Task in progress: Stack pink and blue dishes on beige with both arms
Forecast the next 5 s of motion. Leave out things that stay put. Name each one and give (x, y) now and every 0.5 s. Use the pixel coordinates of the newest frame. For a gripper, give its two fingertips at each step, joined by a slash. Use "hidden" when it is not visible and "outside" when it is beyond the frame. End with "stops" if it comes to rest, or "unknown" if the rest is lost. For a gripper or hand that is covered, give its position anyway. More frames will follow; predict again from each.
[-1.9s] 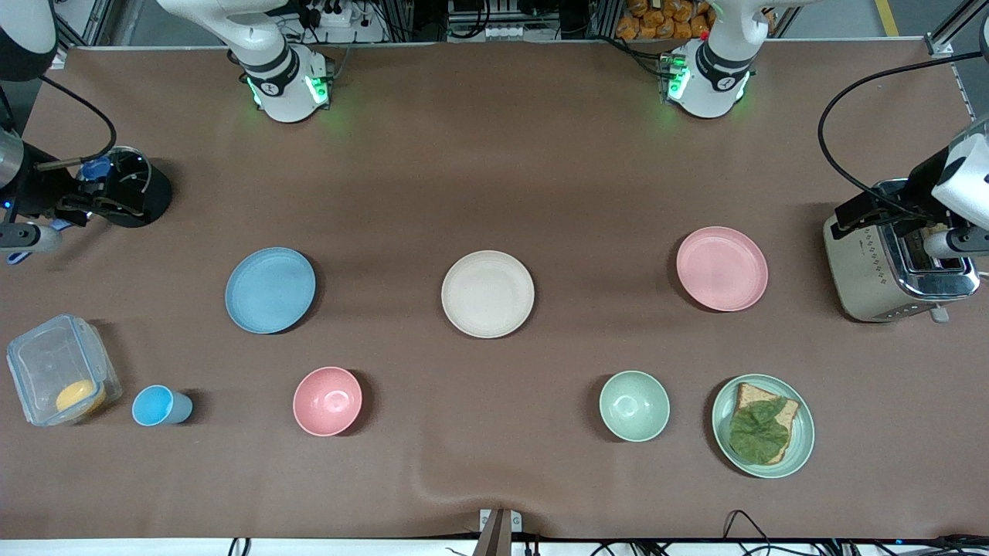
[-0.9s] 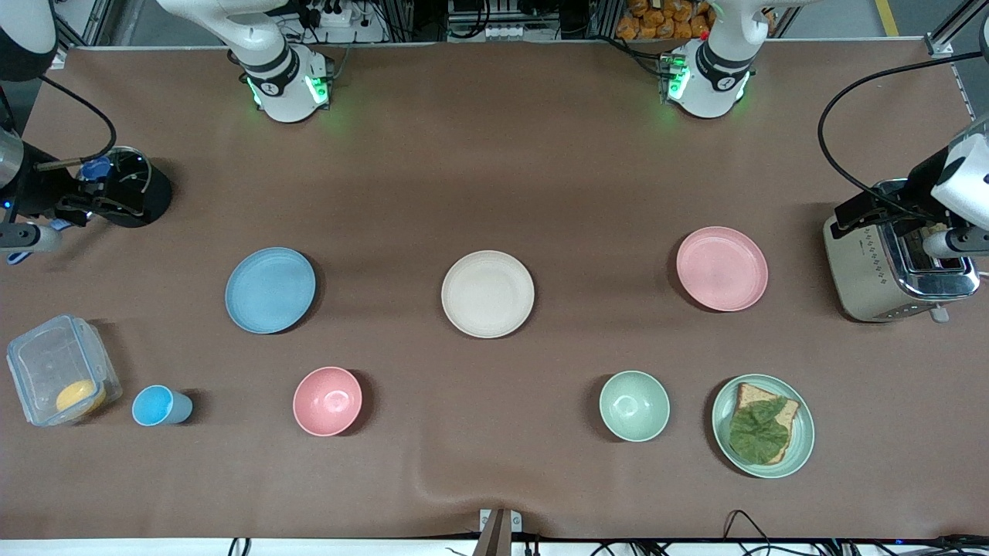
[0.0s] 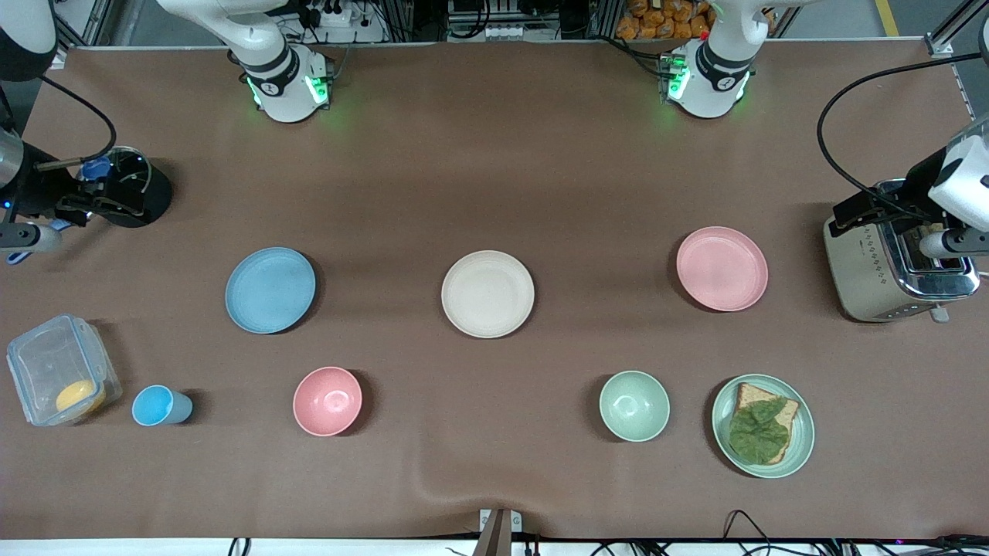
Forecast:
robot's left gripper: (834, 232)/(891, 230) (833, 231)/(891, 229) (833, 231)/(891, 229) (832, 229)/(889, 227) (829, 231)/(886, 228) (759, 265)/(807, 264) (749, 280)/(792, 277) (747, 265)/(786, 263) (758, 271)/(792, 268) (752, 271)/(771, 269) (761, 270)/(764, 270)
robot's right gripper: (88, 221)/(147, 218) (88, 221)/(147, 218) (88, 221)/(147, 218) (88, 221)/(147, 218) (84, 222)/(142, 220) (129, 260)/(178, 261) (176, 298)/(216, 292) (201, 298)/(232, 288) (223, 292)/(242, 287) (234, 290)/(235, 290) (227, 289)/(228, 288)

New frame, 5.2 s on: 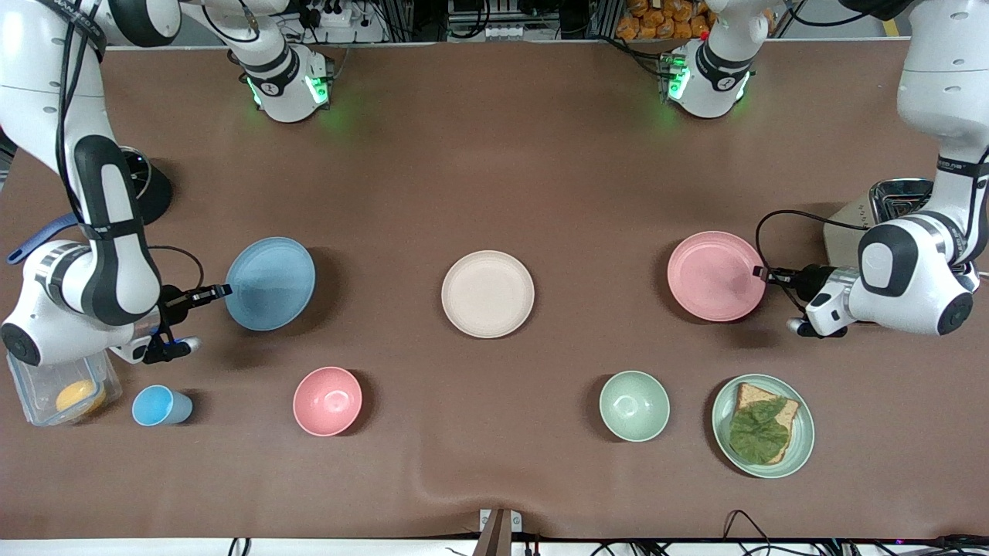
blue plate: (270, 283) (270, 283) (270, 283) (270, 283) (273, 283) (317, 281) (382, 279) (446, 277) (473, 284) (484, 290) (485, 290)
pink plate: (715, 276) (648, 281) (545, 291) (496, 300) (490, 300) stops
robot's left gripper: (755, 271)/(757, 271) (702, 283)/(704, 284) (580, 287)/(582, 288) (537, 295)/(539, 295) (534, 293)/(538, 294) (550, 295)/(583, 301) (640, 325)/(689, 335) (769, 320)/(825, 326) (819, 263)/(881, 267) (814, 221)/(876, 223) (817, 225)/(879, 227)
robot's right gripper: (227, 288)/(228, 288) (227, 288)/(228, 288) (227, 288)/(228, 288) (227, 288)/(228, 288) (230, 288)/(231, 288) (235, 286)/(236, 286) (322, 280)/(323, 280) (400, 270)/(401, 270) (427, 280)/(428, 280) (435, 283)/(446, 283) (370, 298)/(408, 299)

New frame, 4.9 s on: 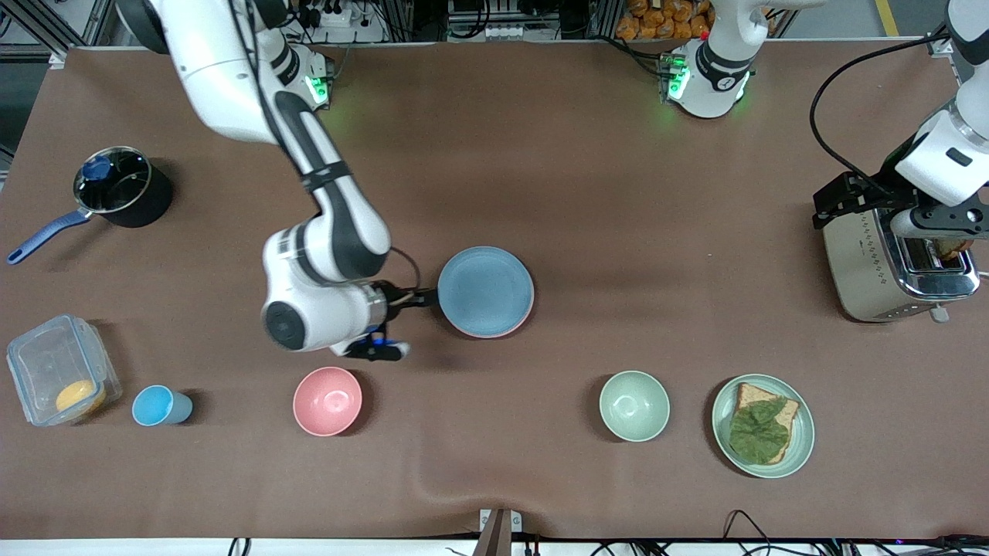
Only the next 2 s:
robot's right gripper: (402, 291)/(435, 291) (234, 315)/(277, 314) (119, 306)/(168, 305) (66, 226)/(122, 228) (84, 209)/(141, 210)

